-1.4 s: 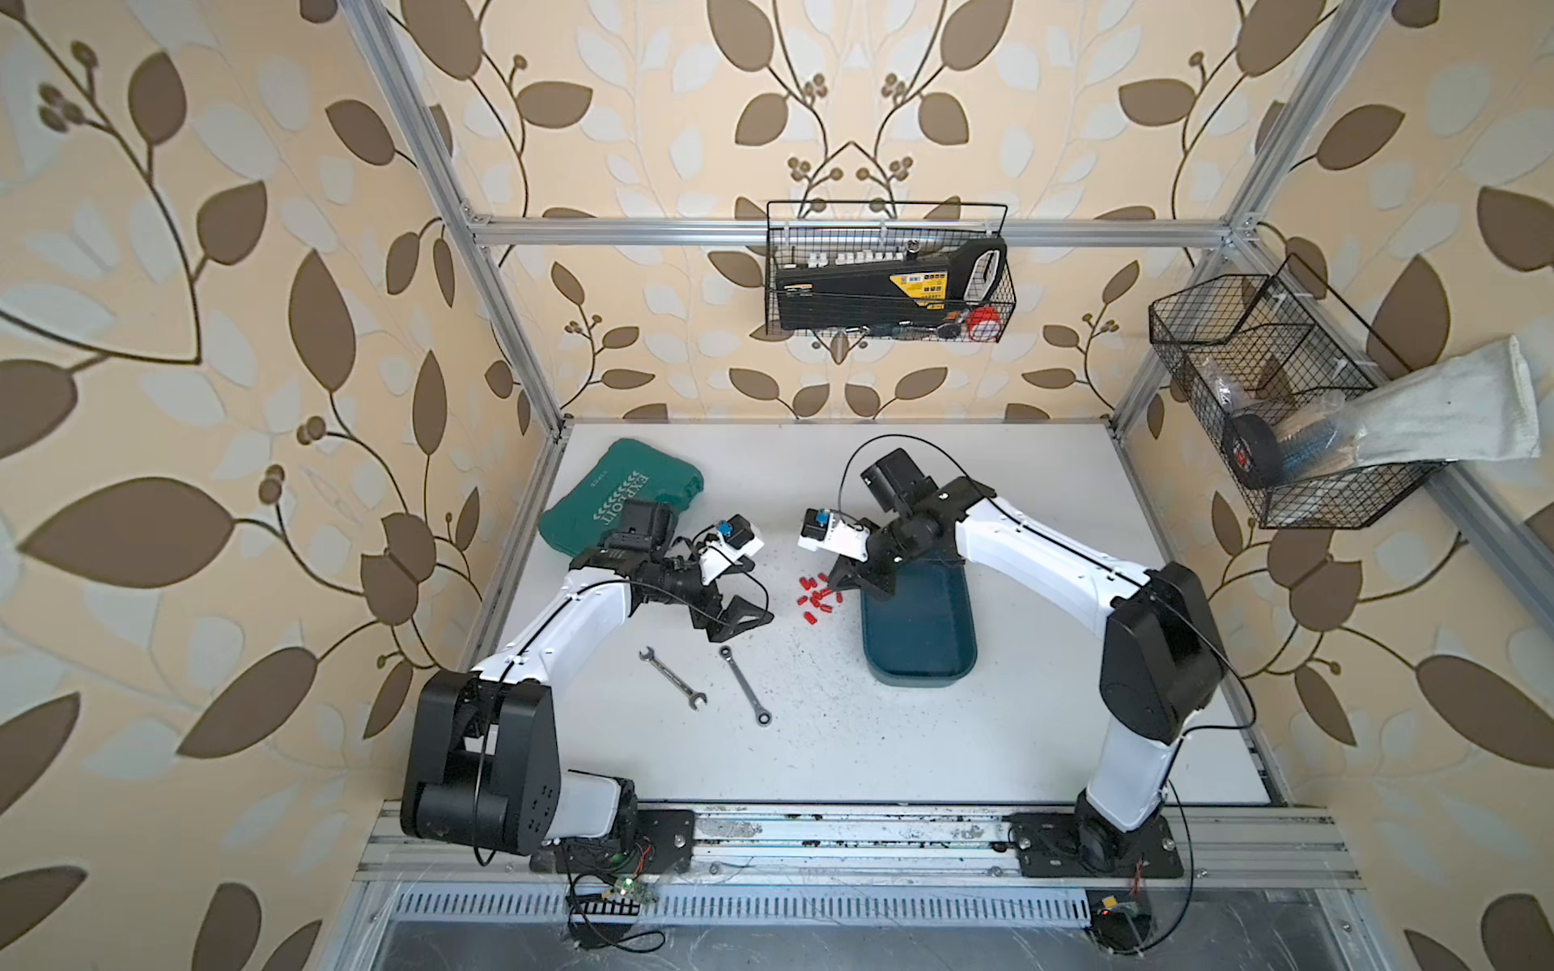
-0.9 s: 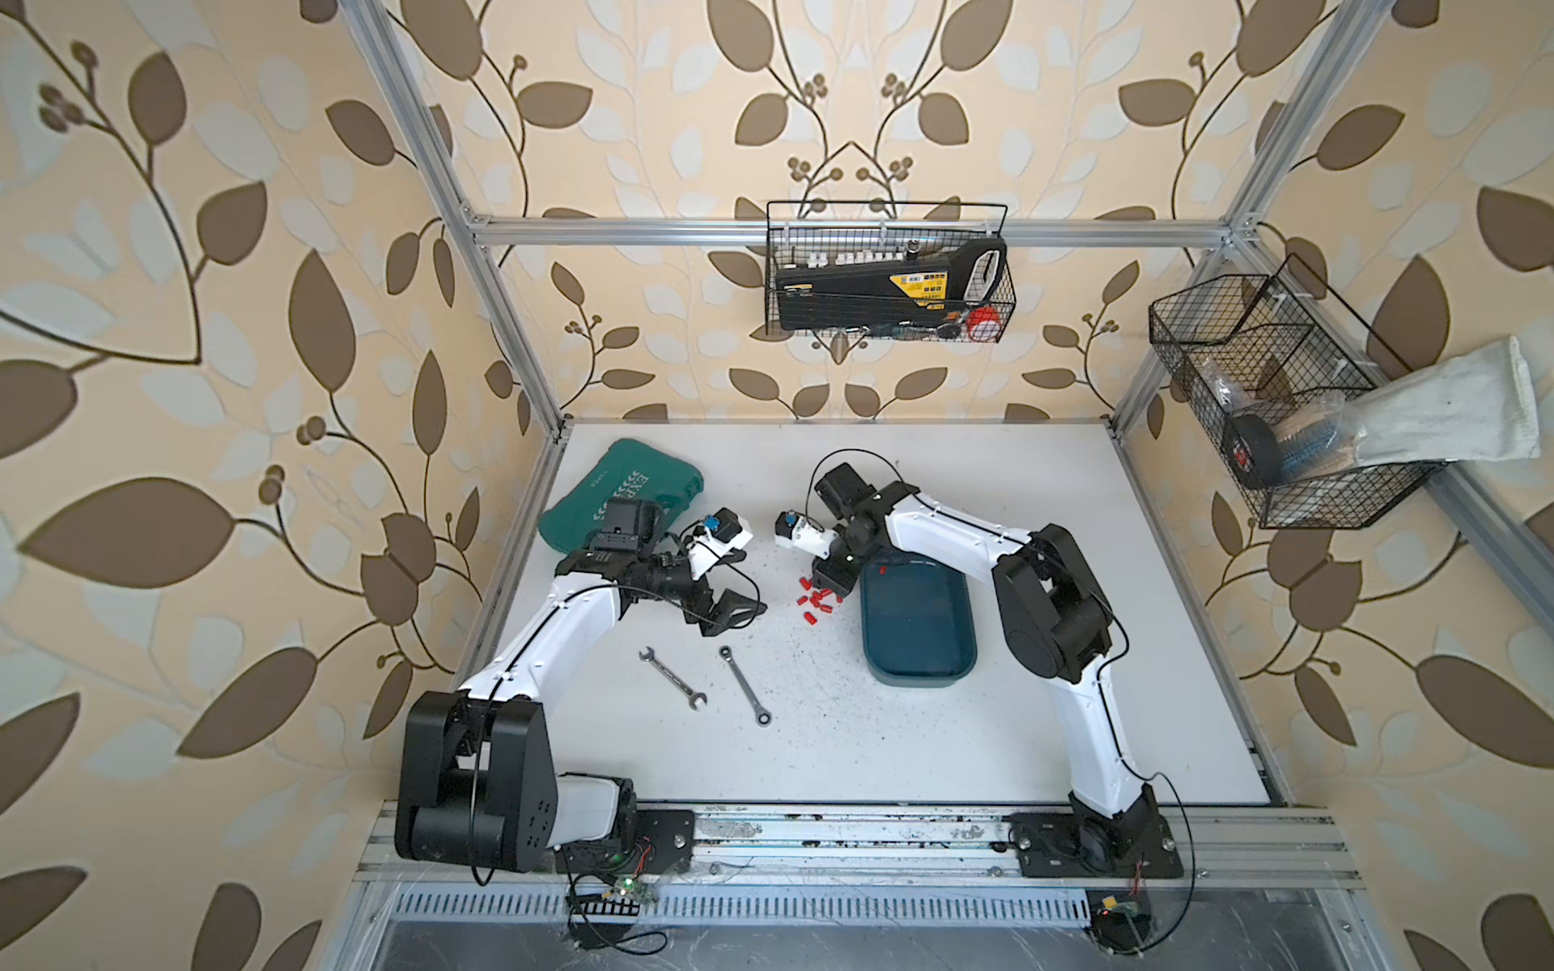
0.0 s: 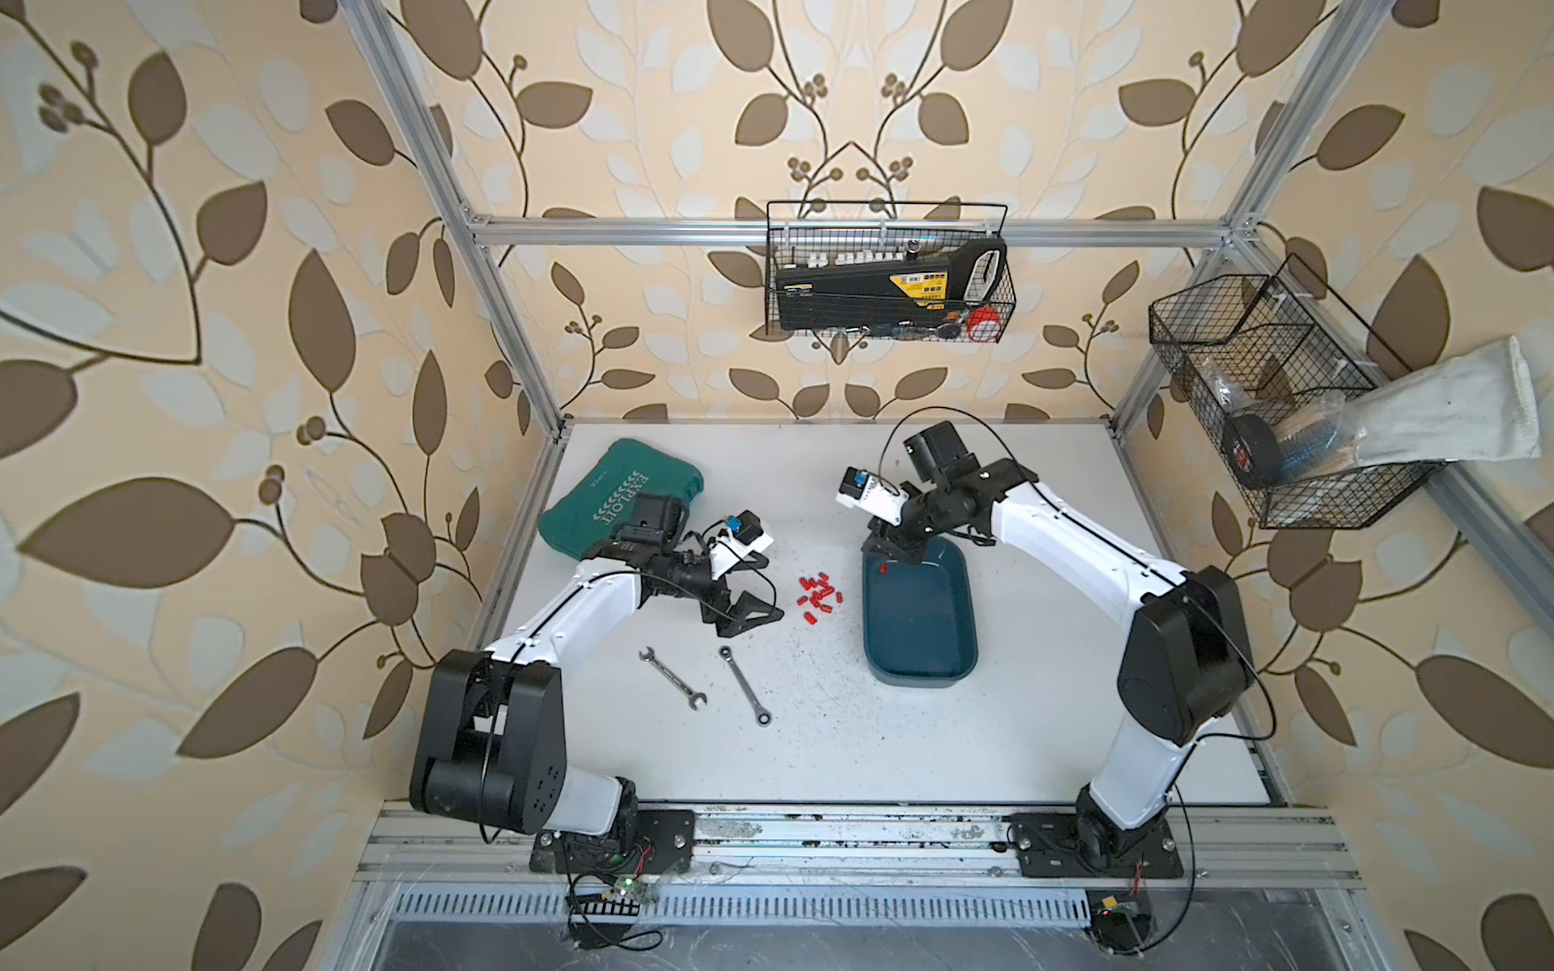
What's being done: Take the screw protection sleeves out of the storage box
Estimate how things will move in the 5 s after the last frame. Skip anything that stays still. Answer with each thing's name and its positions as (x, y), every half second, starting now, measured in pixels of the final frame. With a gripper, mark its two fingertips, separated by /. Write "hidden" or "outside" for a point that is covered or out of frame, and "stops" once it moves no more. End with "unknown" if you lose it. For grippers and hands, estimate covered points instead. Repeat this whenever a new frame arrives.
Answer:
red screw protection sleeve: (884, 568) hidden hidden hidden hidden hidden hidden hidden hidden (832, 584) (813, 603)
robot's left gripper: (768, 565)/(782, 615) (789, 562)/(802, 614) (787, 564)/(801, 615) (786, 566)/(801, 617) (784, 566)/(800, 617) (784, 566)/(800, 616) (784, 565)/(800, 615) (784, 565)/(799, 615) (760, 556)/(779, 604) (721, 532)/(747, 578) (716, 530)/(743, 574)
robot's right gripper: (864, 551)/(871, 530) (892, 584)/(893, 559) (883, 582)/(883, 560) (883, 577)/(883, 575) (889, 579)/(889, 576) (885, 590)/(888, 569) (880, 586)/(884, 570) (879, 575)/(880, 572) (891, 562)/(892, 559) (828, 584)/(828, 582) (819, 609)/(821, 600)

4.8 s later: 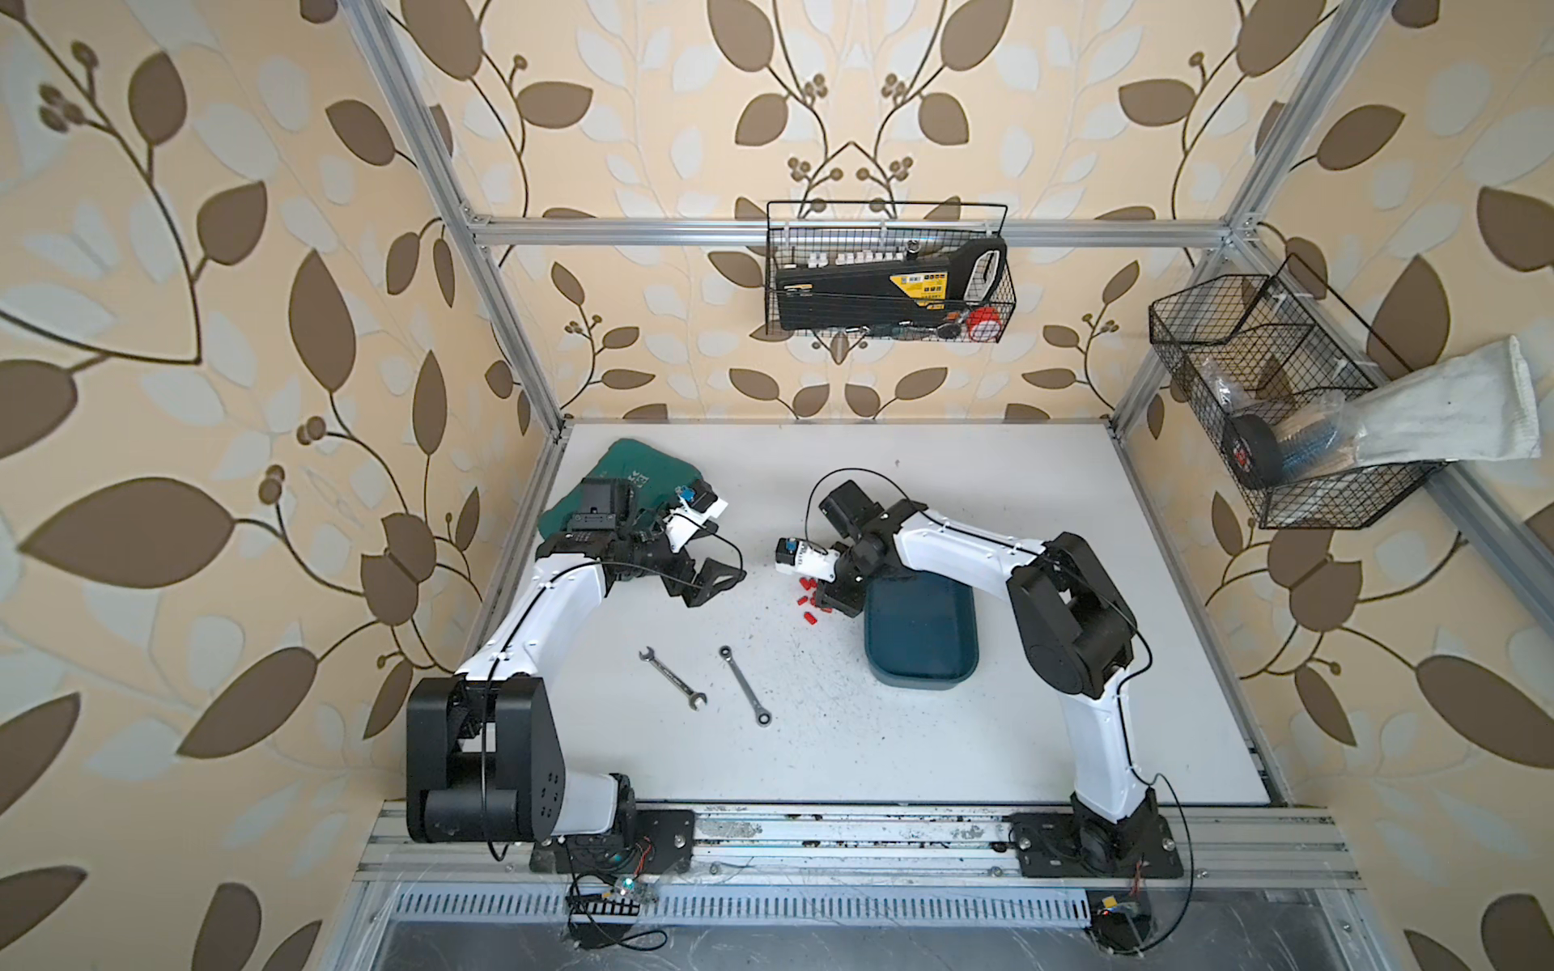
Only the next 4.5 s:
robot's left gripper: (717, 530)/(743, 574) (717, 530)/(743, 574) (713, 531)/(741, 575) (666, 511)/(709, 548) (594, 523)/(656, 536) (604, 552)/(662, 554) (600, 550)/(660, 554) (601, 575)/(660, 577) stops
robot's right gripper: (819, 603)/(820, 601) (820, 608)/(824, 593) (868, 529)/(878, 506) (983, 551)/(1028, 510) (1002, 535)/(1062, 510) (989, 560)/(1046, 550) stops

